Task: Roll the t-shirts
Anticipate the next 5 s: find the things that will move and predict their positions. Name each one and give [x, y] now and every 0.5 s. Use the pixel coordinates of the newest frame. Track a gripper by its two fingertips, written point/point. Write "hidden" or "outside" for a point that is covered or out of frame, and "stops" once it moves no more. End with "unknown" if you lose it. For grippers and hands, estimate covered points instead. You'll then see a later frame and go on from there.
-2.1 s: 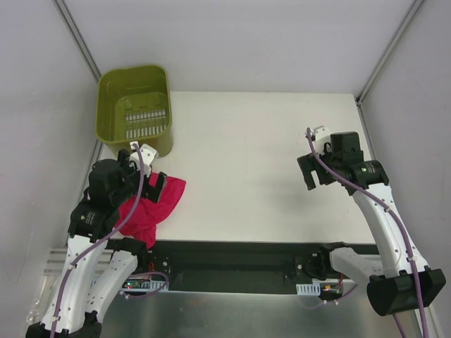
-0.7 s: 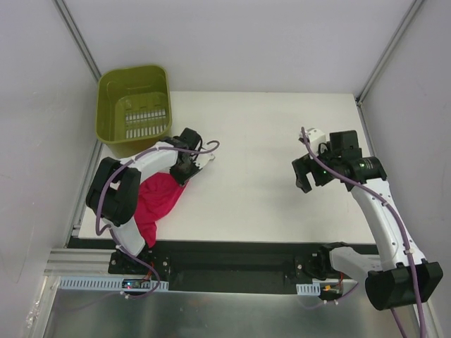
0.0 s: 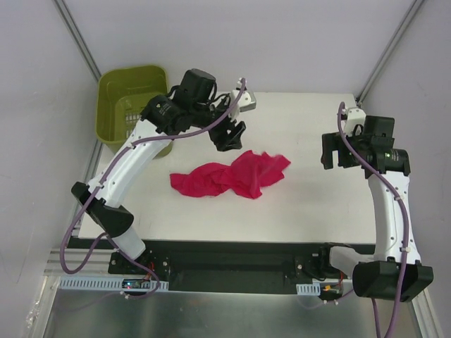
red t-shirt: [233, 175] [238, 178] [238, 178] [245, 133] [256, 124] [258, 176] [256, 196] [259, 194] [261, 184] [260, 174] [262, 179]
robot's left gripper: [235, 129]/[241, 145] [196, 164]/[206, 174] [196, 174]/[198, 176] [196, 123]/[197, 124] [188, 85]/[189, 86] [196, 140]/[203, 150] [197, 148]/[206, 155] [197, 141]/[207, 148] [194, 139]/[205, 146] [191, 126]/[202, 134] [203, 132]/[214, 138]
robot's right gripper: [322, 160]/[348, 155] [293, 178]/[309, 164] [279, 192]/[285, 183] [305, 116]/[305, 116] [333, 106]/[333, 106] [327, 175]/[337, 168] [325, 170]/[336, 166] [334, 185]/[339, 183] [337, 133]/[338, 133] [338, 135]/[338, 135] [339, 154]/[339, 154]

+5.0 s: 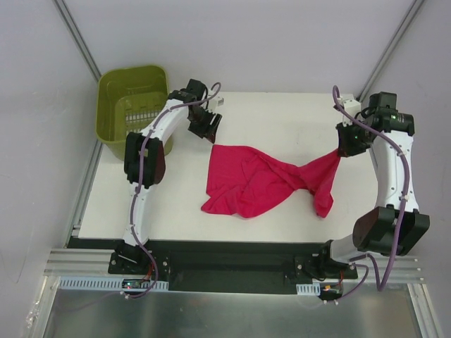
red t-shirt: [262, 180] [262, 180] [265, 178] [270, 166] [274, 112] [273, 116] [255, 163] [258, 163] [243, 171] [240, 176] [240, 176]
robot's left gripper: [204, 137]/[214, 141] [208, 141]/[217, 145] [213, 144]/[217, 145] [208, 119]/[208, 119] [170, 49]/[171, 49] [155, 52]/[156, 53] [174, 93]/[175, 93] [198, 111]/[199, 111] [194, 139]/[195, 139] [195, 150]/[196, 150] [195, 154]/[196, 154]
robot's right gripper: [338, 154]/[339, 154] [337, 155]/[338, 155] [337, 155]/[338, 155] [354, 121]/[354, 121] [372, 93]/[372, 93] [416, 68]/[417, 68] [362, 109]/[362, 109] [345, 117]/[345, 117] [292, 186]/[298, 179] [299, 181]/[305, 174] [292, 200]/[298, 193]

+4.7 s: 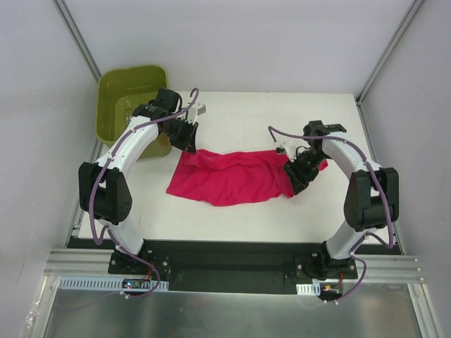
red t-shirt: [240, 176] [240, 176] [239, 176] [238, 176] [237, 177] [237, 176] [240, 170] [243, 164] [254, 131] [279, 111] [272, 137]
robot's left gripper: [195, 152]/[196, 152] [194, 155]/[195, 155] [193, 154]/[194, 154] [192, 154]/[193, 154] [192, 154]/[193, 154] [193, 153]/[193, 153] [193, 153]/[194, 153] [191, 125]/[192, 125] [176, 67]/[177, 67] [151, 52]/[153, 53] [132, 51]/[134, 52]
robot's right gripper: [294, 194]/[300, 187] [291, 200]/[298, 194] [286, 200]/[291, 194] [287, 201]/[292, 194] [286, 201]/[290, 195] [284, 204]/[288, 198] [285, 202]/[287, 199] [309, 158]/[309, 158] [366, 88]/[367, 88] [443, 70]/[443, 70] outside

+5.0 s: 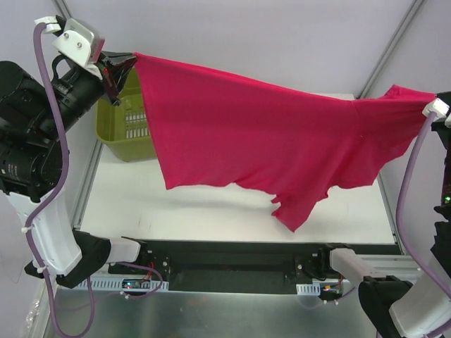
red t-shirt: [271, 137] [275, 125] [280, 112] [280, 139] [264, 173] [252, 197] [253, 193] [254, 181] [260, 149] [265, 124] [260, 148]
robot's left gripper: [132, 51]/[134, 52] [174, 60]/[175, 61] [182, 64]/[183, 65] [156, 74]/[157, 75] [141, 60]/[142, 61] [201, 103]/[202, 104] [204, 107]/[205, 107] [196, 103]/[196, 104] [191, 81]/[192, 82] [167, 64]/[168, 65] [128, 82]/[129, 83]
robot's right gripper: outside [379, 81]/[379, 81] [373, 75]/[373, 75] [408, 108]/[409, 107] [433, 102]/[434, 102] [326, 124]/[326, 124] [323, 107]/[323, 107] [305, 112]/[306, 112] [327, 86]/[327, 86] [359, 84]/[360, 84] [412, 120]/[413, 120]

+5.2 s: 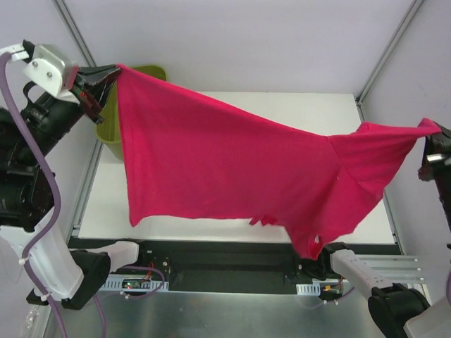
red t-shirt: [257, 165] [239, 185] [261, 176] [259, 151] [269, 104] [259, 152] [243, 204] [254, 201] [261, 172] [261, 174] [261, 180]
robot's left gripper: [118, 61]/[119, 62] [200, 98]/[200, 98] [200, 109]/[201, 110] [200, 76]/[201, 77] [165, 53]/[166, 54] [112, 85]/[114, 86] [176, 84]/[177, 84] [199, 124]/[200, 125] [197, 116]/[197, 117] [194, 111]/[195, 111] [190, 124]/[190, 125]
robot's right gripper: [425, 118]/[426, 118] [341, 134]/[341, 133] [326, 113]/[326, 113] [340, 90]/[340, 90] [399, 76]/[400, 76] [427, 153]/[428, 153] [363, 134]/[363, 134] [327, 137]/[327, 137] [324, 119]/[324, 119] [330, 128]/[330, 128] [331, 155]/[331, 155]

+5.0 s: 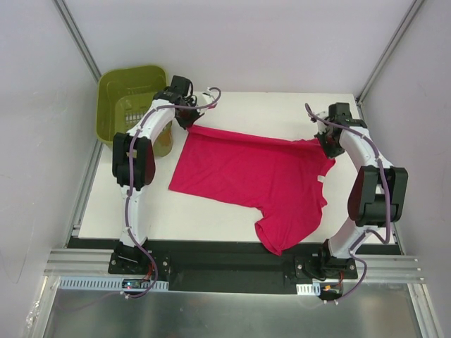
red t-shirt: [261, 180] [260, 182] [259, 183] [259, 183] [259, 183] [259, 183] [260, 183] [260, 183] [260, 183] [265, 177] [271, 168]
robot's left gripper: [190, 125]/[190, 125] [186, 133]/[186, 134] [183, 145]/[184, 146] [190, 125]/[194, 133] [198, 136]/[199, 137] [196, 135]/[196, 135] [191, 139]/[191, 139] [191, 136]/[191, 136] [191, 137]/[192, 138] [189, 139]/[189, 139] [191, 127]/[193, 129]
robot's right gripper: [331, 157]/[331, 157] [327, 174]/[327, 174] [325, 183]/[326, 182] [321, 157]/[329, 155] [324, 152]/[331, 152] [317, 153]/[323, 153] [329, 155]/[329, 156] [336, 153]/[342, 155] [328, 151]/[338, 154] [333, 149]/[333, 149] [332, 127]/[344, 132]

